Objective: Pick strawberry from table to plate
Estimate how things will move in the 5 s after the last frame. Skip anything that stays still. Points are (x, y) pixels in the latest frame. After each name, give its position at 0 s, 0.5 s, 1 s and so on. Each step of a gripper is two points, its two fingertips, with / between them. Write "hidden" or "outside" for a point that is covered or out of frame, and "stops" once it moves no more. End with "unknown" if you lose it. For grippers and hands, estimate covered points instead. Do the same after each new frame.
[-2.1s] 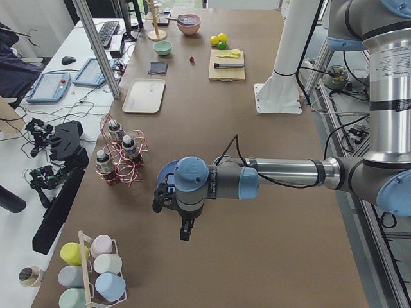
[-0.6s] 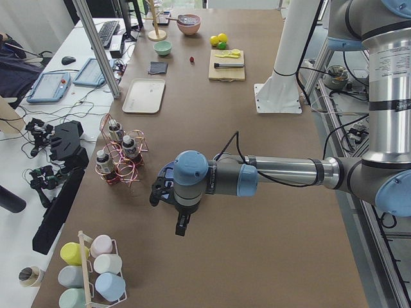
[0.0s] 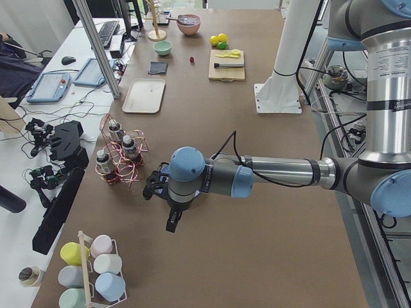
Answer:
blue plate: (181, 181) (181, 181) (181, 181) (181, 181) (181, 181) (181, 181) (181, 181) (181, 181) (181, 179) (180, 170) (179, 160)
robot's left gripper: (172, 227)/(181, 203) (167, 216)/(177, 193) (158, 200)/(167, 179) (158, 195)/(166, 174) (156, 207)/(163, 187) (163, 217)/(169, 198) (168, 218)/(174, 201) (170, 213)/(175, 199) (173, 209)/(177, 198) (176, 203)/(177, 200) (173, 184)/(173, 183)
robot's right gripper: (206, 4)/outside (202, 2)/outside (197, 13)/(195, 7) (195, 32)/(193, 26) (194, 41)/(193, 34) stops

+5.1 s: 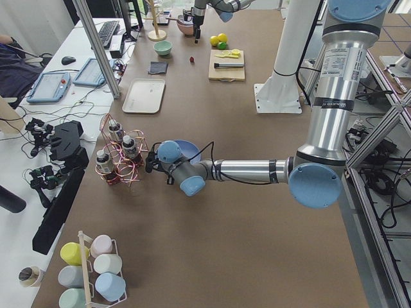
blue plate: (179, 158) (179, 126) (187, 106) (200, 93) (205, 94) stops
red strawberry: (192, 60) (192, 60) (192, 60) (192, 60) (192, 60) (192, 60) (192, 60) (192, 60) (190, 62) (192, 67) (198, 76)
robot's left gripper: (173, 175)/(173, 175) (175, 142)/(175, 141) (185, 117)/(185, 116) (203, 107)/(203, 106) (207, 107)/(206, 103) (207, 110)/(207, 97) (207, 110)/(206, 96) (200, 110)/(200, 96) (176, 135)/(178, 119) (156, 169)/(163, 152) (151, 192)/(161, 173)
robot's right gripper: (196, 44)/(194, 37) (196, 51)/(195, 44) (196, 52)/(195, 46) (198, 56)/(198, 50) (197, 61)/(197, 55) (191, 63)/(191, 57) (191, 62)/(191, 56) (191, 61)/(191, 58) (190, 61)/(190, 59) (190, 68)/(191, 66) (200, 82)/(201, 80)

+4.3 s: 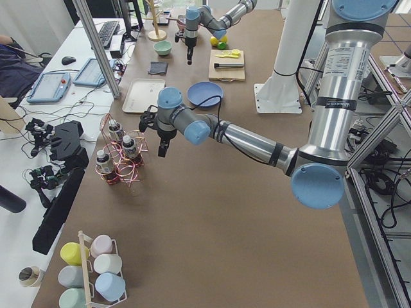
red strawberry: (189, 63) (196, 72) (202, 82) (209, 91) (207, 93) (205, 94) stops
robot's left gripper: (163, 156)/(168, 139) (150, 185)/(160, 166) (154, 199)/(164, 179) (157, 204)/(168, 184) (159, 209)/(169, 188) (160, 209)/(170, 188) (160, 209)/(169, 188) (160, 210)/(170, 188) (166, 216)/(173, 194) (167, 218)/(174, 195) (169, 222)/(175, 199)
robot's right gripper: (189, 64)/(190, 62) (195, 76)/(196, 74) (207, 89)/(208, 87) (209, 93)/(209, 90) (203, 97)/(204, 94) (202, 97)/(203, 94) (201, 98)/(203, 91) (191, 86)/(193, 78) (185, 57)/(186, 50) (188, 26)/(186, 18) (197, 7)/(194, 0)

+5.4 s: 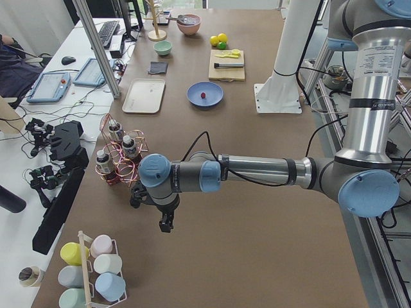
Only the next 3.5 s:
robot's left gripper: (170, 227)/(176, 204) (171, 229)/(176, 205) (171, 230)/(176, 206) (173, 232)/(178, 208) (177, 235)/(181, 210) (178, 236)/(182, 212) (182, 241)/(186, 216) (184, 242)/(187, 217)

